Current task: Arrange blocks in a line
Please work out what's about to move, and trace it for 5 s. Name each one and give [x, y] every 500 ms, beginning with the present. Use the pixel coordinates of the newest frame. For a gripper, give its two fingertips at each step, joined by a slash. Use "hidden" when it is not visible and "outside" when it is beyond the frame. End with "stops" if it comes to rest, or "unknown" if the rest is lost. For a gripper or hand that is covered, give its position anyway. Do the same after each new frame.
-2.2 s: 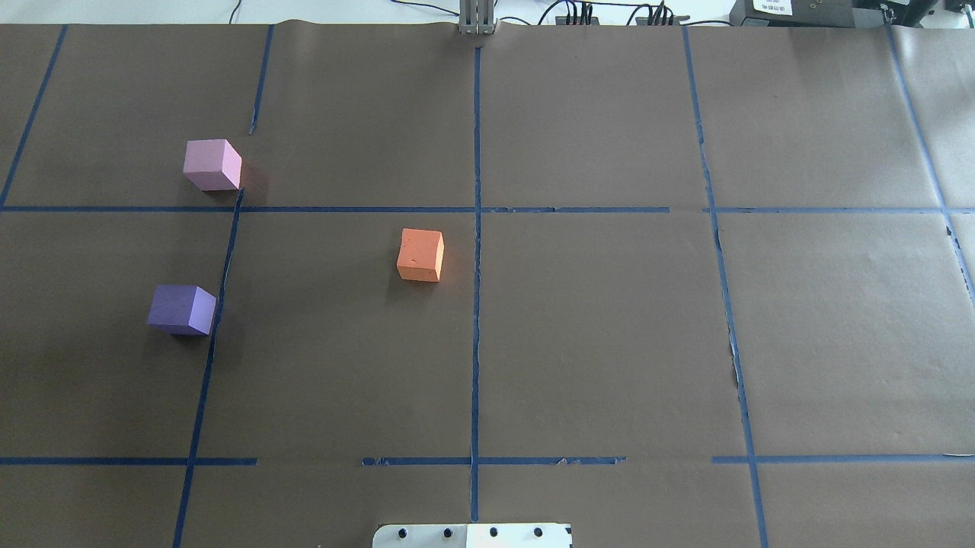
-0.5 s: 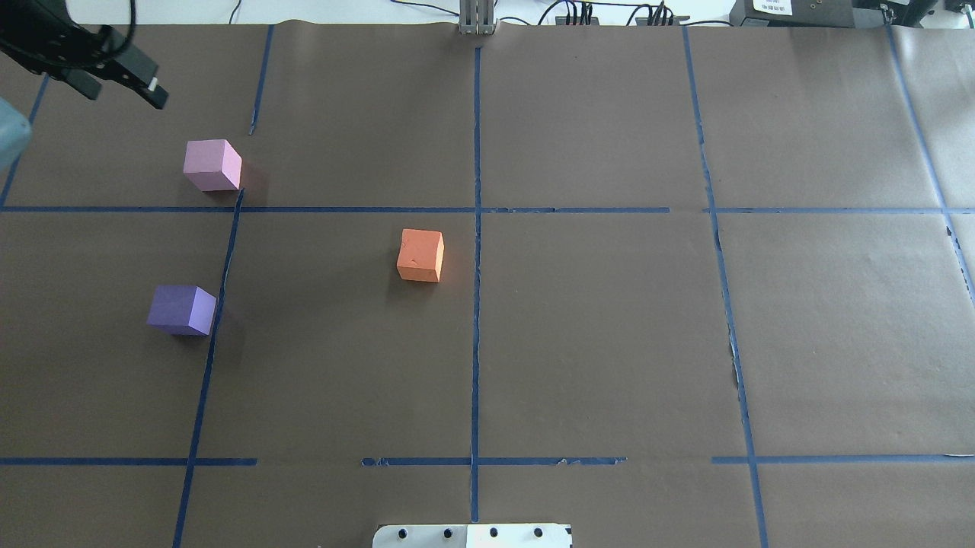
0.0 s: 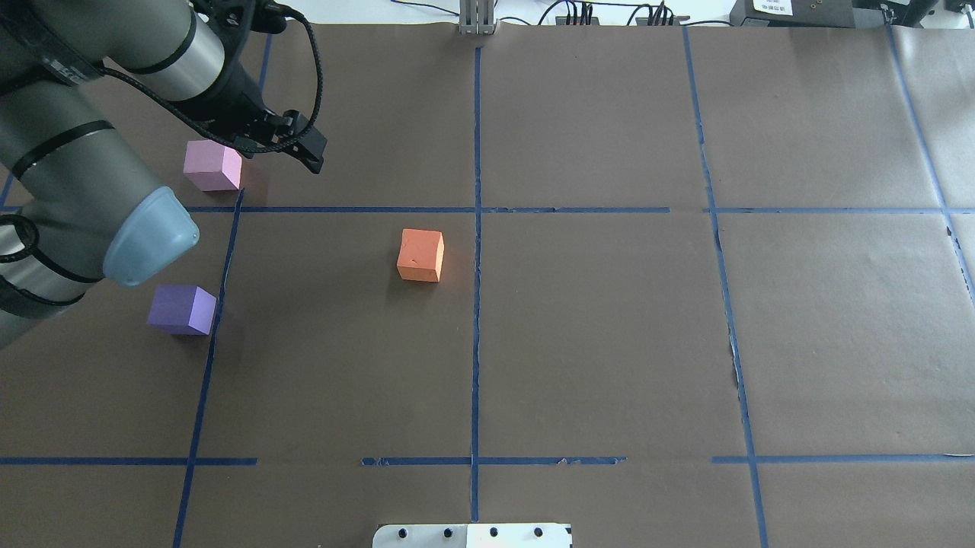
orange cube: [421, 254] [421, 254] [421, 254] [421, 254] [421, 254] [421, 254] [368, 248] [308, 240] [247, 232] [215, 230] [186, 228]
robot's left gripper: [255, 153]/[316, 167] [321, 206]/[382, 217] [368, 230]/[427, 237] [387, 243]/[444, 248] [392, 248]/[447, 253] [395, 258]/[447, 263] [396, 248]/[429, 251] [313, 251]/[347, 252] [231, 238]/[266, 240] [196, 218]/[230, 221] [172, 233]/[204, 235]

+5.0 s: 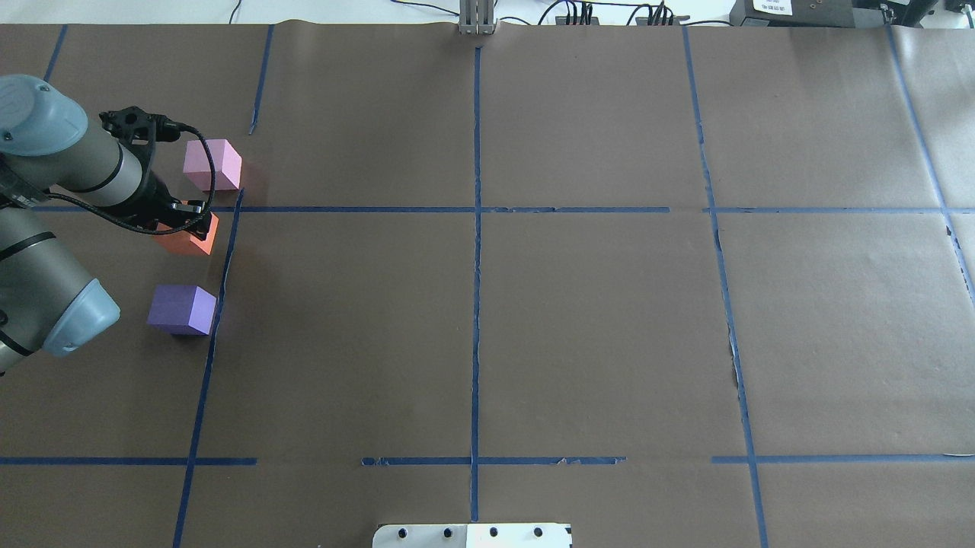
robot's left gripper: [172, 233]/[204, 235] [173, 241]/[205, 243] [177, 241]/[208, 243] [164, 238]/[218, 242] [163, 229]/[219, 232] [77, 165]/[136, 169] outside outside outside outside outside

